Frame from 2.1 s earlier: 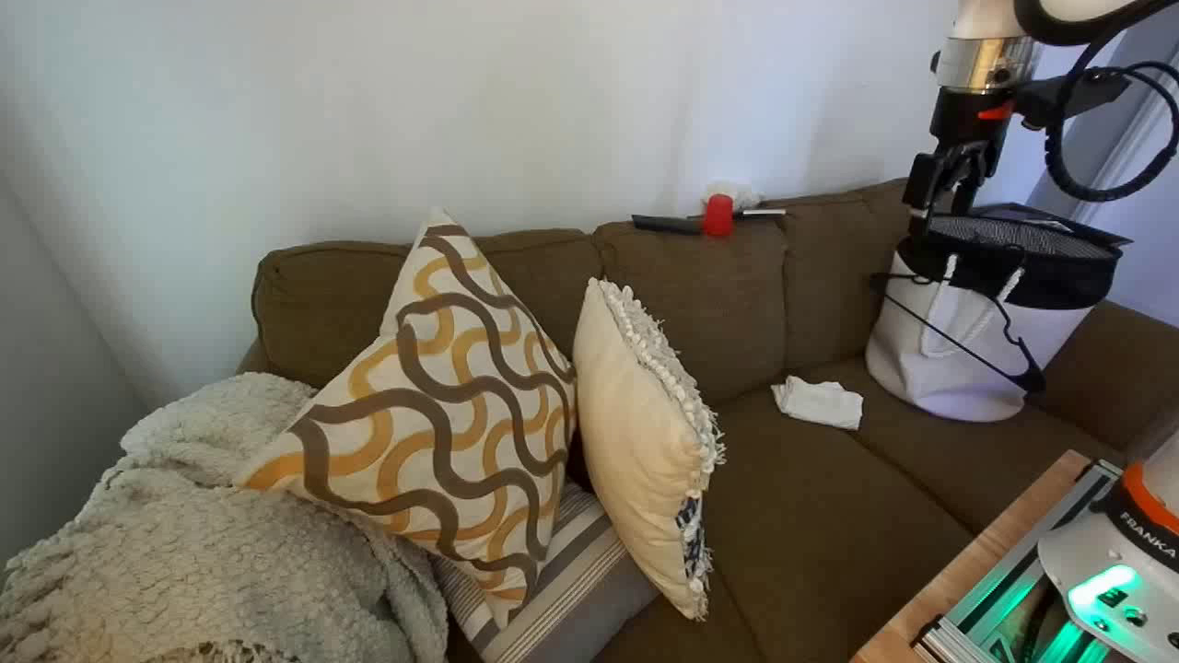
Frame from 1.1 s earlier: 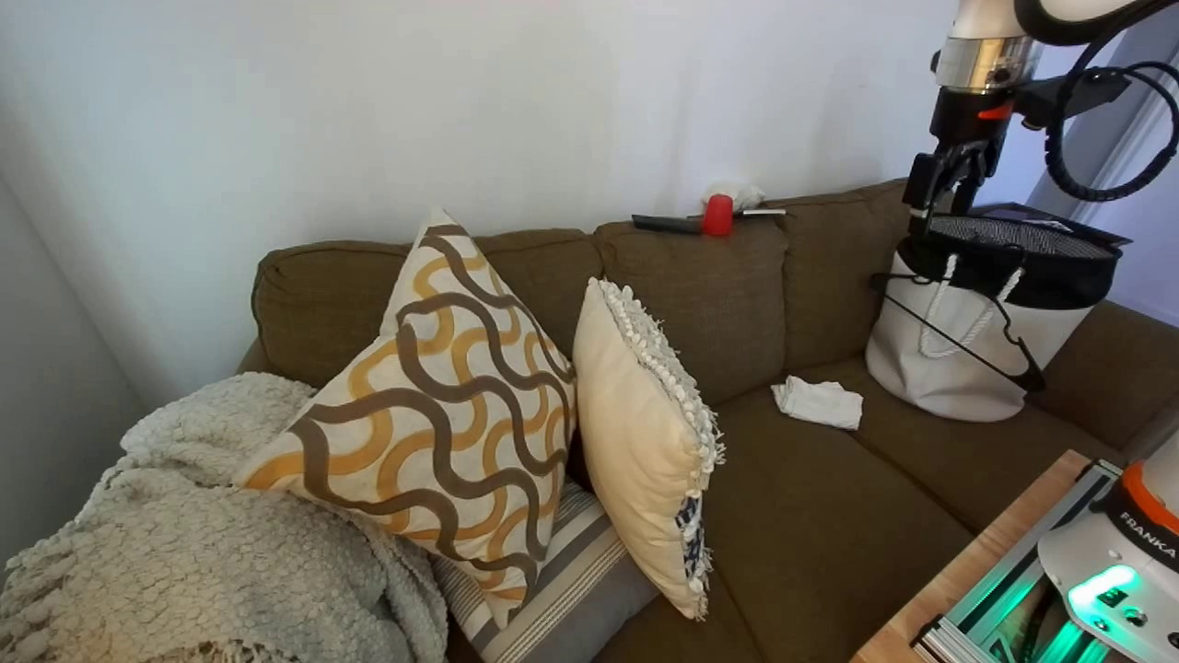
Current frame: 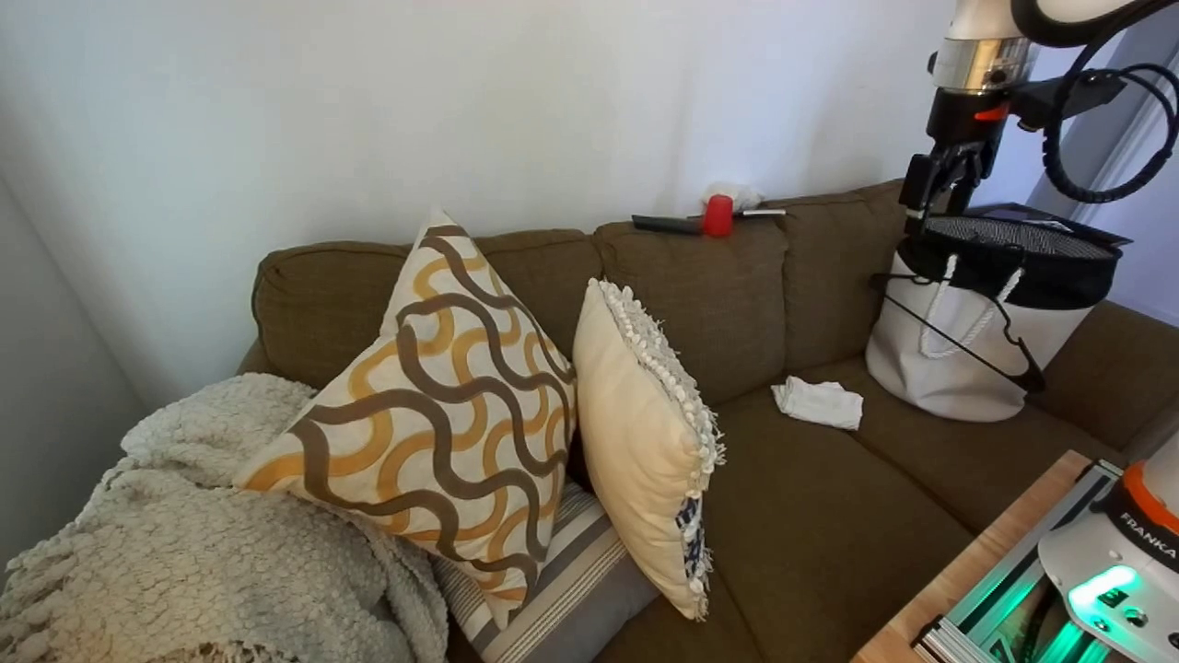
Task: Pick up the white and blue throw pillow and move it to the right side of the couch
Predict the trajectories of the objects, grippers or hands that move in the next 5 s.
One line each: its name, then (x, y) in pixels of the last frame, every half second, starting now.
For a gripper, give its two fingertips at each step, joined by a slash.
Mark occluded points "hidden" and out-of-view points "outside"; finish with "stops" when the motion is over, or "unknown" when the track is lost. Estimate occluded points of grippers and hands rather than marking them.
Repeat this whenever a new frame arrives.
black robot gripper: (910, 234)/(952, 221) (775, 279)/(820, 266) (671, 315)/(722, 309) (639, 331)/(691, 326) (615, 355)/(670, 348) (626, 387)/(670, 368) (623, 381)/(651, 365) (626, 378)/(647, 366) (623, 353)/(645, 344) (641, 312)/(661, 304) (650, 305)/(670, 298)

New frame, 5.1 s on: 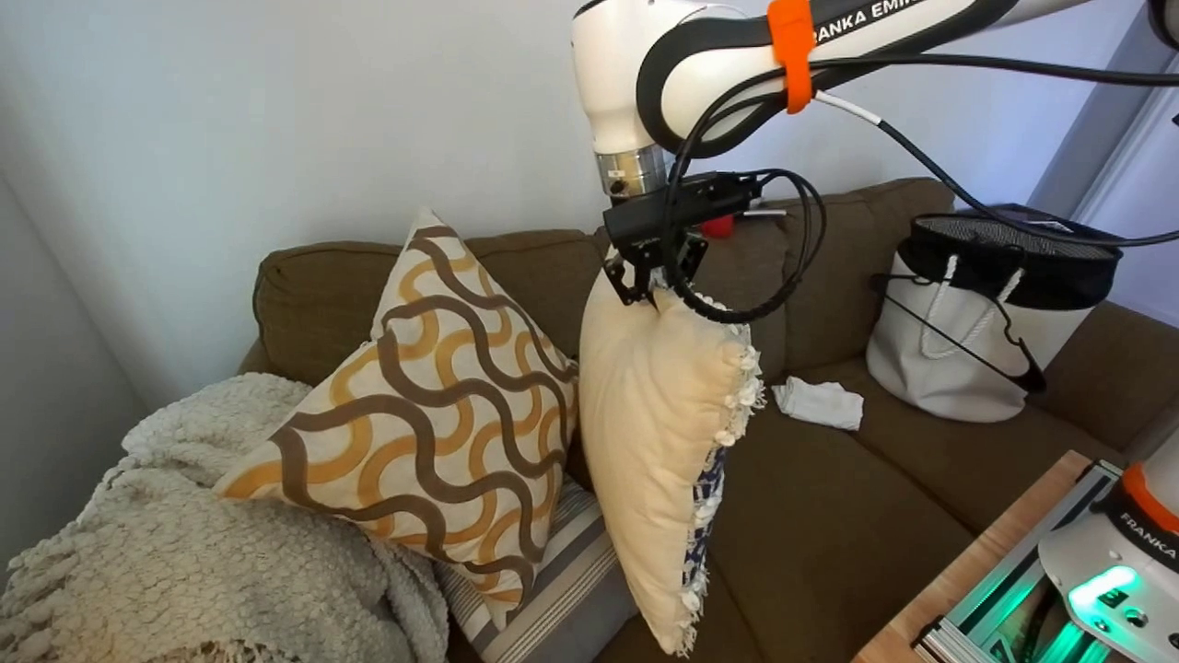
white and blue fringed throw pillow: (665, 436) (724, 399) (826, 344) (926, 328) (945, 335) (929, 326) (929, 320) (921, 332) (908, 340) (921, 333) (911, 344)
black robot gripper: (650, 306)/(670, 298) (719, 285)/(738, 276) (826, 228)/(843, 219) (924, 203)/(939, 194) (946, 213)/(960, 203) (930, 223)/(940, 212) (927, 238)/(936, 225) (920, 256)/(929, 243) (909, 269)/(918, 257) (912, 270)/(921, 257) (907, 279)/(917, 266)

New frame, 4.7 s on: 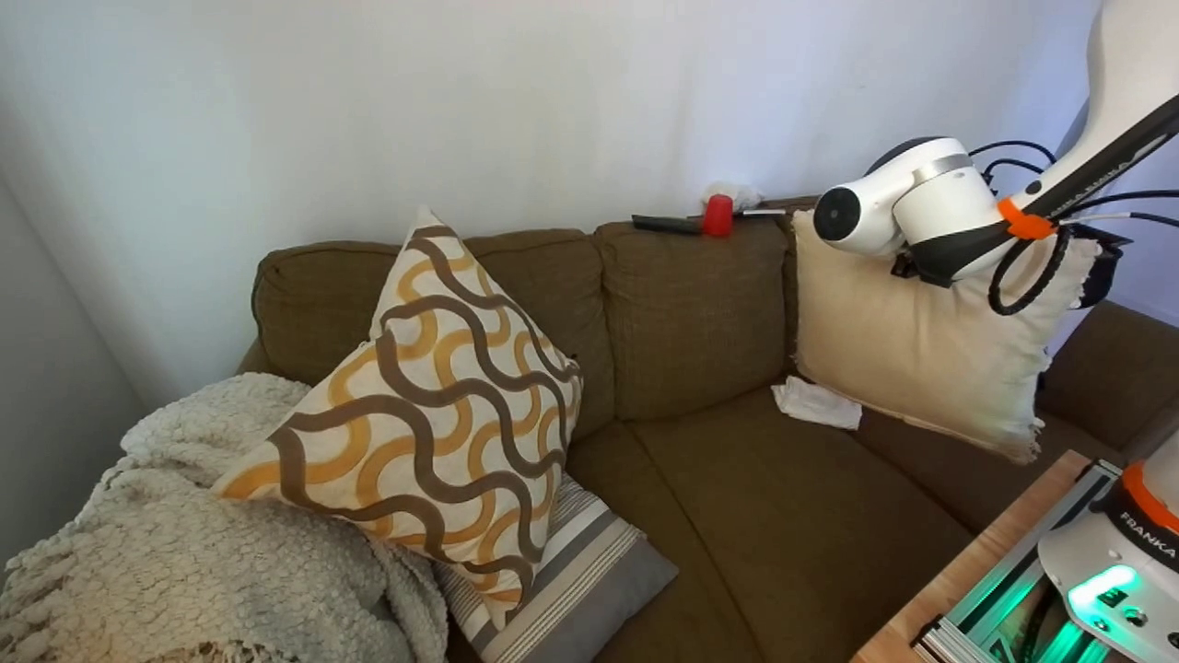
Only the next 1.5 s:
white and blue fringed throw pillow: (932, 328) (892, 359) (873, 378) (897, 400)
black robot gripper: (916, 269)/(925, 256) (900, 288)/(909, 275) (881, 309)/(892, 289) (900, 278)/(914, 234)

